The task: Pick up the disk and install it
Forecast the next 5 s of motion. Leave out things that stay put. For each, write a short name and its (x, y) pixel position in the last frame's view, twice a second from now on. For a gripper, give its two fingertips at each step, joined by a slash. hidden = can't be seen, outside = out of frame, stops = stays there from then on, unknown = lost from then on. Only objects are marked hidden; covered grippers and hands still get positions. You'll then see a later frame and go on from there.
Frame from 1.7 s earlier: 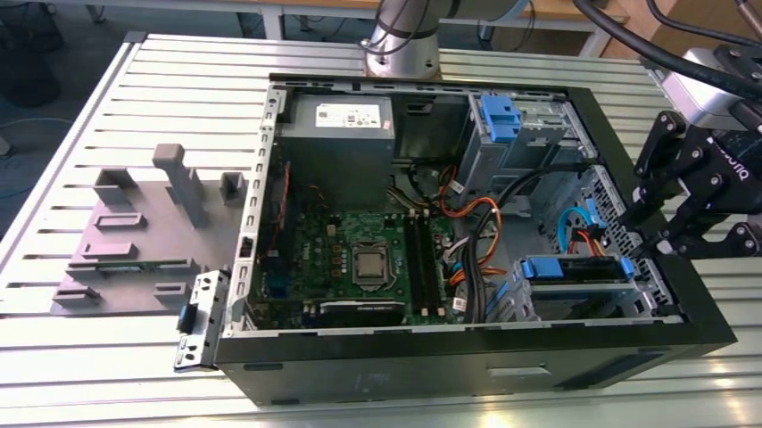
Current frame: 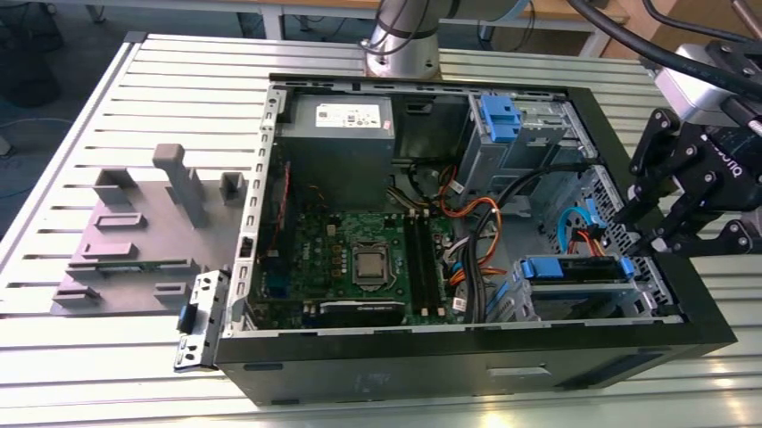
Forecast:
gripper: (635, 220)/(650, 249) (632, 216)/(647, 244) (631, 215)/(646, 243) (630, 214)/(645, 242) (630, 214)/(644, 242) (629, 213)/(643, 241) (627, 211)/(642, 239) (624, 209)/(638, 237) (619, 209)/(633, 236) (615, 209)/(629, 237) (612, 210)/(626, 238)

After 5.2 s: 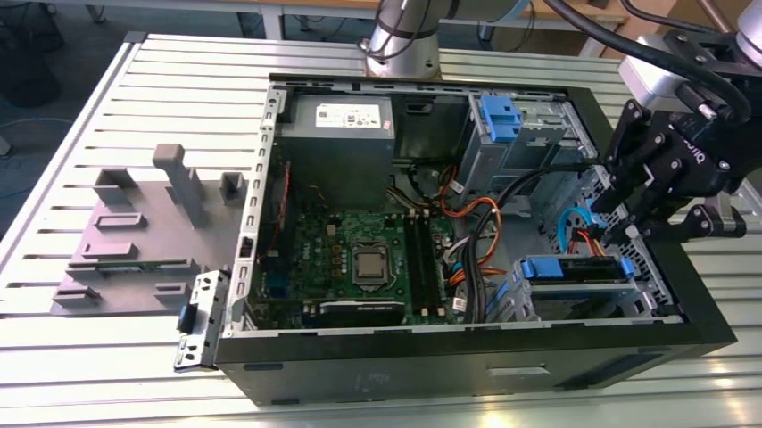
gripper: (611, 210)/(625, 238) (609, 212)/(623, 239) (608, 213)/(621, 240) (605, 215)/(618, 243) (603, 217)/(616, 245) (601, 219)/(613, 246) (600, 220)/(613, 247) (600, 221)/(612, 247) (604, 231)/(607, 237) stops

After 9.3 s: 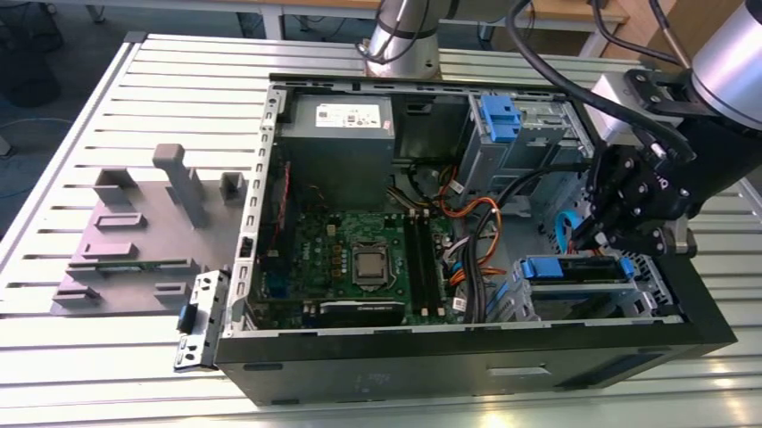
gripper: (595, 239)/(598, 244) (594, 240)/(596, 245) (593, 241)/(595, 246) (593, 243)/(595, 249) (596, 249)/(598, 254) (598, 253)/(600, 258) stops

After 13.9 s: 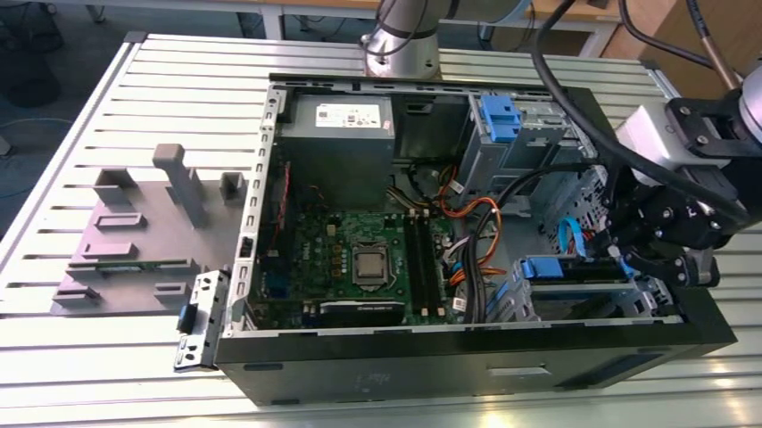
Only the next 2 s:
gripper: (605, 245)/(610, 256) (609, 248)/(609, 248) (607, 252)/(607, 252) (604, 257)/(604, 257) (603, 261)/(603, 261)

